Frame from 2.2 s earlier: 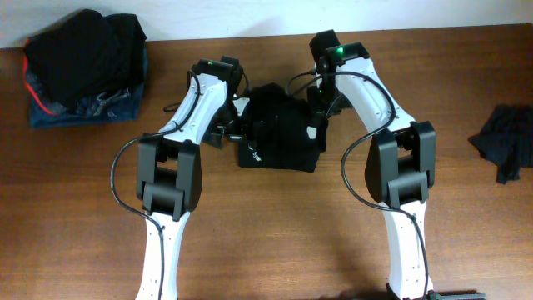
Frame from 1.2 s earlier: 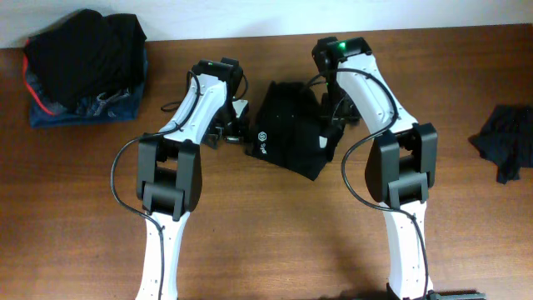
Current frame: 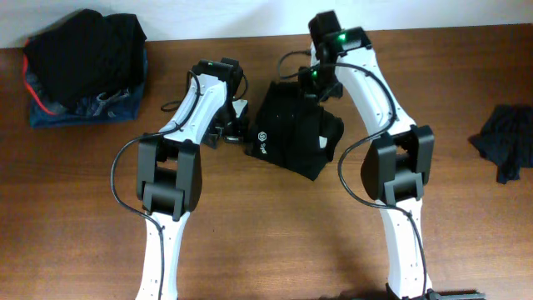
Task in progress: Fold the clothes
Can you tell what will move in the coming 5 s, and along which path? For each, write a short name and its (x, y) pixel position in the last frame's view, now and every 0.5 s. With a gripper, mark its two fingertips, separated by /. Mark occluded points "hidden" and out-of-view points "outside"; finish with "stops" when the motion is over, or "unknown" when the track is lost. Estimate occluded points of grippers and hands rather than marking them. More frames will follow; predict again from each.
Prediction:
robot's left gripper: (216, 147)/(251, 151) (215, 151)/(249, 155) (241, 125)/(274, 130) (263, 113)/(294, 122) (276, 133)/(280, 134) (265, 156)/(265, 156) (245, 152)/(245, 152) (261, 113)/(263, 114) (295, 111)/(314, 115) (299, 133)/(310, 136) (321, 148)/(332, 151)
robot's right gripper: (307, 99)/(307, 99) (312, 122)/(312, 122) (314, 120)/(315, 120) (315, 120)/(315, 120) (331, 113)/(331, 113) (334, 112)/(334, 113) (335, 114)/(335, 114) (332, 112)/(339, 116) (324, 110)/(348, 121) (352, 109)/(375, 125) (358, 109)/(379, 125)

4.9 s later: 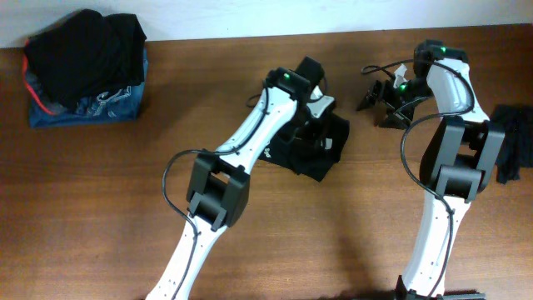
black garment with white logo: (299, 132) (299, 132) (299, 132) (299, 132) (299, 132) (299, 132) (294, 134) (287, 137) (281, 140) (281, 140) (277, 142)
robot's left gripper: (314, 143)/(324, 146) (331, 155)/(341, 159) (273, 106)/(289, 111) (256, 140)/(273, 142) (251, 150)/(271, 152) (256, 152)/(256, 152) (249, 155)/(249, 155) (247, 156)/(247, 156) (231, 154)/(231, 154) stops
robot's right gripper: (358, 109)/(379, 125) (358, 110)/(379, 125) (357, 97)/(376, 111) (322, 108)/(322, 108) (297, 119)/(297, 119) (298, 124)/(298, 124) (300, 126)/(300, 126) (292, 132)/(292, 132) (286, 140)/(287, 140) (275, 145)/(275, 145) (277, 145)/(277, 145)

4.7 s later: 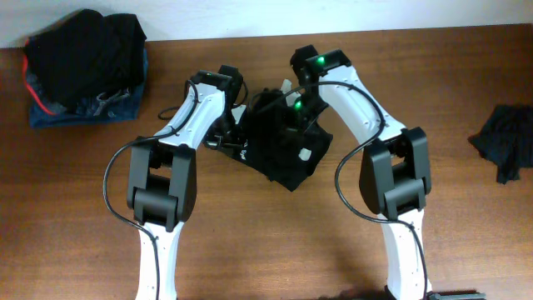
black garment with white logo: (281, 140) (274, 142) (274, 142) (274, 142) (274, 142) (264, 142) (252, 141) (252, 141) (252, 141) (252, 141) (256, 144)
robot's left gripper: (231, 154)/(231, 154) (225, 152)/(225, 152) (225, 152)/(225, 152) (225, 152)/(225, 152) (224, 153)/(224, 153) (209, 153)/(209, 153) (192, 154)/(192, 154) (171, 131)/(203, 127) (181, 111)/(216, 109) (208, 121)/(236, 122) (228, 140)/(252, 137)
robot's right gripper: (277, 142)/(277, 142) (267, 148)/(267, 148) (264, 142)/(264, 142) (266, 146)/(266, 146) (277, 141)/(278, 141) (284, 147)/(284, 147) (296, 142)/(296, 142) (289, 141)/(304, 142) (310, 134)/(342, 143) (333, 135)/(363, 147) (333, 135)/(363, 147)

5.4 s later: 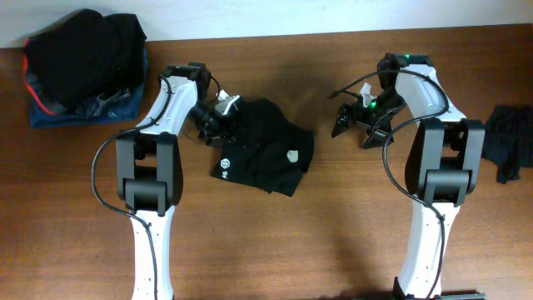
black garment with white logo: (265, 149) (265, 148) (264, 140) (251, 117) (228, 92) (162, 47) (127, 50) (92, 53) (64, 55) stops
robot's left gripper: (235, 148)/(252, 145) (245, 145)/(246, 145) (245, 139)/(248, 138) (234, 111)/(238, 110) (210, 83)/(215, 84) (153, 41)/(159, 42) (112, 18)/(118, 19) (41, 31)/(48, 30) (43, 73)/(52, 71) (11, 77)/(51, 64) outside/(30, 39)
robot's right gripper: (333, 135)/(363, 147) (333, 135)/(363, 147) (333, 135)/(363, 147) (333, 135)/(363, 147) (329, 137)/(359, 148) (327, 142)/(357, 151) (327, 143)/(358, 153) (327, 145)/(359, 155) (328, 148)/(360, 159) (322, 151)/(354, 160) (322, 151)/(354, 160)

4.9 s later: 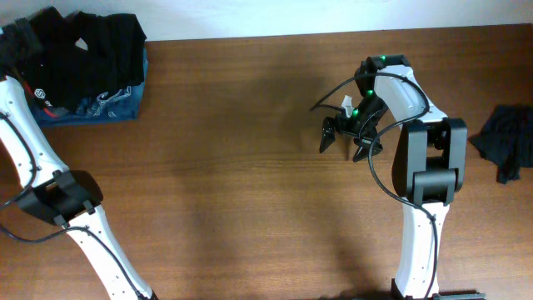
robot's left gripper: outside/(28, 36) (45, 58)/(45, 58) (66, 43)/(66, 43) (77, 38)/(77, 38) (56, 8)/(56, 8) (25, 68)/(25, 68) (32, 75)/(32, 75) (46, 42)/(46, 42) (66, 46)/(66, 45) (78, 39)/(80, 38) (70, 42)/(105, 27)

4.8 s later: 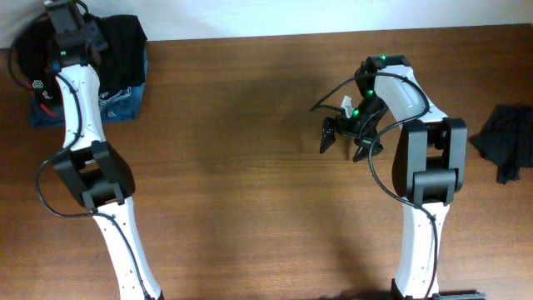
robot's left gripper: (78, 40)/(89, 36) (46, 7)/outside outside outside (3, 43)/(61, 21) (13, 62)/(70, 41) stops
robot's right gripper: (322, 152)/(354, 161) (324, 153)/(356, 161) (330, 153)/(364, 159) (377, 139)/(426, 143) (416, 171)/(475, 180) (420, 179)/(479, 187) (420, 179)/(479, 187) (420, 179)/(479, 187) (404, 179)/(454, 185) (388, 175)/(430, 180) (391, 173)/(434, 177)

